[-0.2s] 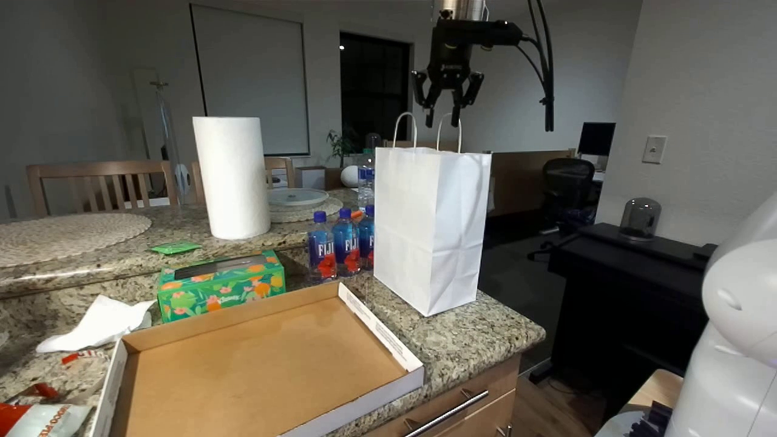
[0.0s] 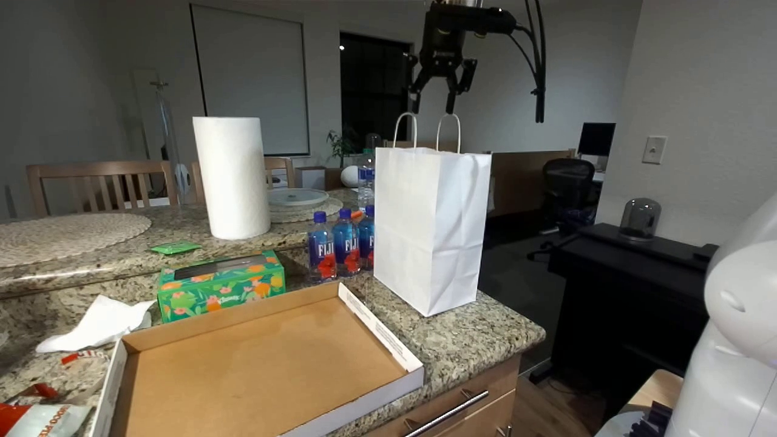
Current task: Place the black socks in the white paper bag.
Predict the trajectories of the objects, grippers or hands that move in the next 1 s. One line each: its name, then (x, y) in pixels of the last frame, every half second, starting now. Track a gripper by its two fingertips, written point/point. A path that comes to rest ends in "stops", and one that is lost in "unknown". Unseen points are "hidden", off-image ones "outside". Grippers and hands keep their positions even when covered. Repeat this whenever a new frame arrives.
gripper: (447, 113)/(417, 113) (416, 64)/(371, 55) (404, 78)/(348, 61)

